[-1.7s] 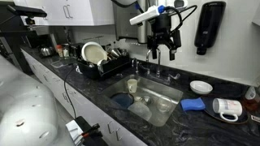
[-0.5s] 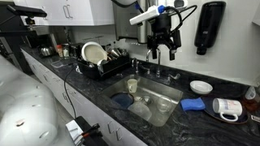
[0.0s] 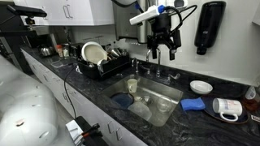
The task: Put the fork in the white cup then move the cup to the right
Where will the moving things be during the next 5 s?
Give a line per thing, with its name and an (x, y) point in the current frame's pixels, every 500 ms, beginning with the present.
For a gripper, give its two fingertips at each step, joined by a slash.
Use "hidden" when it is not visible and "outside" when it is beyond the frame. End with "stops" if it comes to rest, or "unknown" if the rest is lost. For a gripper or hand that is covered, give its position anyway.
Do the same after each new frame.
gripper: (173, 59)/(156, 59) (173, 59)/(156, 59) (173, 59)/(156, 59) (173, 59)/(156, 59) (173, 59)/(156, 59) (173, 59)/(156, 59) (173, 59)/(156, 59) (173, 59)/(156, 59) (173, 59)/(156, 59) (172, 60)/(156, 59) (155, 64)/(142, 62)

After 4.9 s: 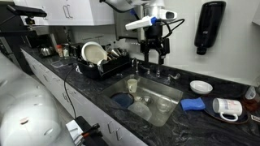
gripper: (162, 64)/(148, 62) (141, 63)/(128, 60) (130, 65)/(118, 61) (126, 64)/(114, 61) (118, 66)/(107, 66) (119, 77)/(108, 77) (122, 80)/(112, 83) (122, 83)/(112, 86) (122, 86)/(112, 88) (124, 90)/(115, 91) (129, 94)/(119, 94)

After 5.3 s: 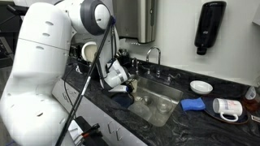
fork: (137, 101) (137, 101) (137, 101) (135, 96) (132, 88) (130, 85) (126, 82) (120, 80) (122, 78) (126, 78) (129, 80)
gripper: (130, 94)/(121, 94) (131, 94)/(125, 94) (130, 96)/(129, 96) (130, 93)/(130, 93) (129, 87)/(128, 87) (126, 82)/(126, 82) (124, 74)/(124, 74) (114, 76)/(114, 76) (118, 74)/(118, 74) (123, 74)/(122, 74) (126, 76)/(123, 75)

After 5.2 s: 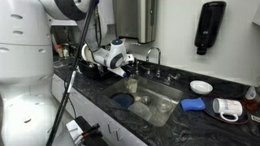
off-white cup: (132, 86) (132, 86) (132, 86) (132, 86) (132, 86) (132, 86) (132, 86) (132, 86) (136, 86) (139, 87) (148, 90)
gripper: (128, 77)/(123, 74) (134, 75)/(124, 74) (129, 78)/(119, 78) (127, 82)/(117, 83) (126, 89)/(117, 89) (131, 88)/(122, 87) (132, 85)/(124, 84) (130, 87)/(126, 86) (130, 87)/(128, 87) (135, 85)/(134, 85) (145, 88)/(144, 88)

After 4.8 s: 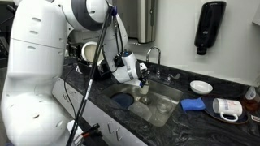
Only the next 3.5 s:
off-white cup: (144, 88) (153, 93) (156, 97) stops
gripper: (141, 86)/(140, 86) (150, 92)/(148, 91) (153, 96)/(151, 95) (152, 96)/(150, 95) (153, 97)/(147, 93) (155, 97)/(147, 92) (148, 97)/(140, 93) (147, 85)/(137, 81)

